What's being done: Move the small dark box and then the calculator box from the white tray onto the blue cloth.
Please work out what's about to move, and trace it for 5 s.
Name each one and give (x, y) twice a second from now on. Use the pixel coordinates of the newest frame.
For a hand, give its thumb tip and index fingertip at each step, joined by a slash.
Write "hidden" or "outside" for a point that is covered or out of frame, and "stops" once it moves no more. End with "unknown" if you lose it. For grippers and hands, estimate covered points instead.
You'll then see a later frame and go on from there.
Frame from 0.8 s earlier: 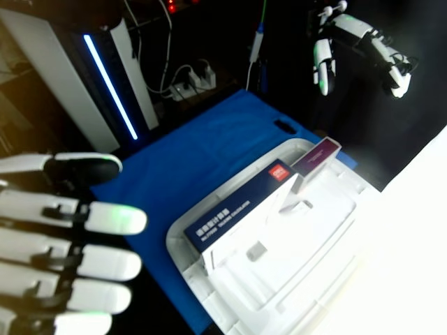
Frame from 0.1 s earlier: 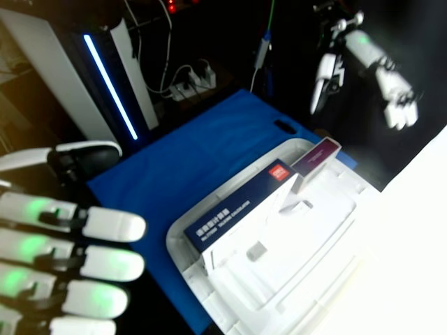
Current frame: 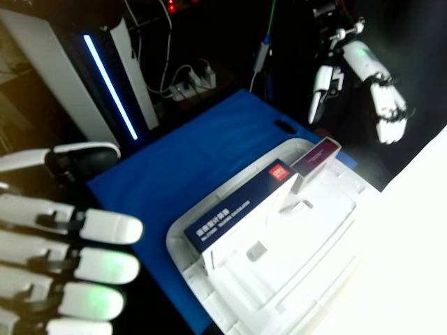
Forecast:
small dark purple and white box: (315, 165) (315, 165) (314, 164) (315, 151) (305, 122) (277, 106) (259, 111) (249, 119) (251, 123) stops
left robot hand: (119, 152)/(142, 230) (123, 148)/(153, 223) (126, 145)/(161, 218) (129, 142)/(167, 218) (133, 141)/(175, 217) (136, 141)/(179, 214) (138, 139)/(184, 211) (141, 137)/(189, 206) (143, 137)/(192, 202) (142, 135)/(194, 195) (164, 160)/(224, 236)
right robot hand: (311, 122)/(383, 142) (304, 132)/(367, 157) (302, 141)/(345, 165) (308, 135)/(332, 153) (301, 102)/(323, 123) (275, 82)/(289, 104) (258, 90)/(269, 112) (250, 100)/(260, 123) (251, 105)/(260, 128) (239, 103)/(272, 137) (248, 95)/(297, 116)

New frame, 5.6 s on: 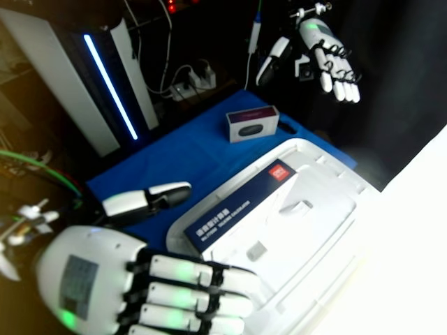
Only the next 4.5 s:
navy and white calculator box: (242, 214) (241, 214) (240, 213) (235, 204) (225, 183) (215, 171) (204, 166) (193, 161) (188, 158) (189, 165)
left robot hand: (190, 188)/(259, 285) (195, 191)/(258, 282) (200, 198)/(254, 270) (184, 211)/(220, 238) (168, 192)/(213, 218) (158, 181)/(205, 205) (150, 174)/(195, 196) (142, 168)/(184, 187) (142, 168)/(181, 188) (150, 126)/(199, 173)
right robot hand: (258, 84)/(328, 91) (257, 84)/(327, 91) (259, 86)/(327, 92) (258, 87)/(326, 94) (263, 87)/(331, 95) (266, 87)/(335, 94) (267, 88)/(337, 94) stops

